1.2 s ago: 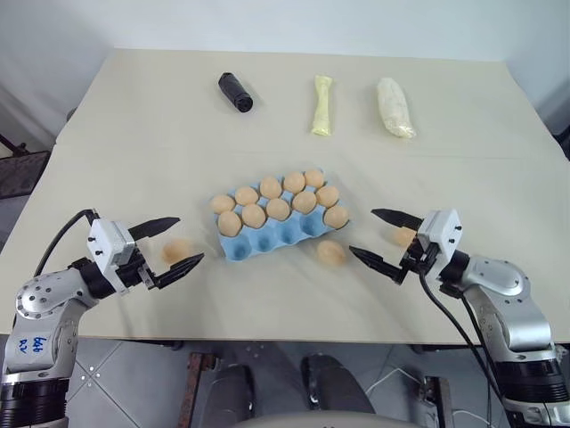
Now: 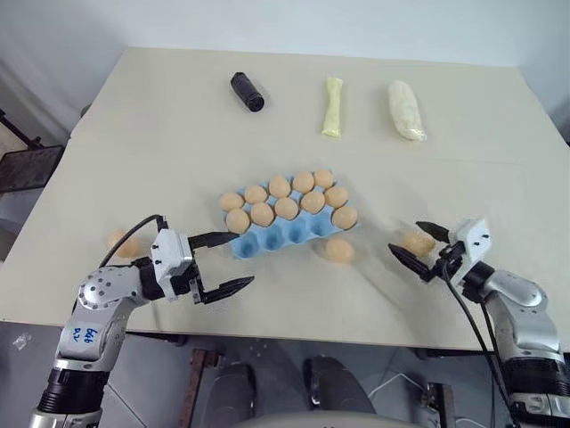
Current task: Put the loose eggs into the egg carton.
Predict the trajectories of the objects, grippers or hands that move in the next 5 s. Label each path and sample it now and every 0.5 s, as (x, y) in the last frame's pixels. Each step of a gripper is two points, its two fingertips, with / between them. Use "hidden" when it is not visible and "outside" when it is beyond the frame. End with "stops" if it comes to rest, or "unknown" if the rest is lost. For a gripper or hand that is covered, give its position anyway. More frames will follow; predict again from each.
brown egg: (418, 243) (360, 220) (316, 212) (317, 224) (319, 224) stops
brown egg: (339, 251) (338, 250) (337, 250) (338, 250) (339, 251) (335, 247) (316, 230) (300, 218) (297, 230) stops
left gripper: (240, 235)/(255, 277) (222, 236)/(241, 276) (209, 241)/(231, 278) (221, 237)/(242, 275) (240, 232)/(258, 273) (235, 239)/(252, 279) (217, 242)/(237, 279) (198, 245)/(222, 280) (177, 250)/(204, 282) (146, 252)/(177, 281) (171, 233)/(199, 254)
right gripper: (415, 223)/(388, 244) (350, 208)/(334, 226) (317, 191)/(301, 215) (362, 205)/(337, 236) (389, 229)/(365, 262) (341, 229)/(323, 262) (312, 215)/(299, 241) (297, 205)/(286, 229) (332, 212)/(320, 258) (350, 236)/(344, 286) (348, 246)/(341, 294)

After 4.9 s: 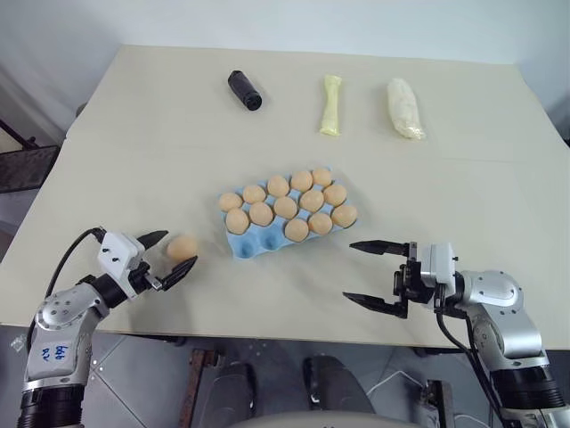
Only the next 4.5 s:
brown egg: (183, 248) (190, 244) (222, 240) (252, 237) (272, 236) (272, 236) (271, 236) (271, 236) (274, 236) (277, 235)
brown egg: hidden (116, 247) (121, 245) (125, 246) (124, 246) (121, 245) (118, 246) (120, 240) (153, 234) (245, 233)
left gripper: (168, 232)/(198, 256) (183, 237)/(205, 248) (199, 232)/(222, 252) (211, 230)/(232, 260) (186, 240)/(216, 269) (120, 260)/(162, 269) (82, 258)/(128, 255) (102, 230)/(141, 228) (153, 220)/(177, 227) (255, 217)/(267, 240)
right gripper: (348, 245)/(342, 293) (347, 248)/(338, 294) (344, 248)/(333, 292) (341, 247)/(328, 290) (334, 233)/(319, 275) (330, 233)/(319, 275) (334, 236)/(324, 280) (332, 234)/(322, 278) (335, 235)/(323, 278) (355, 237)/(338, 279)

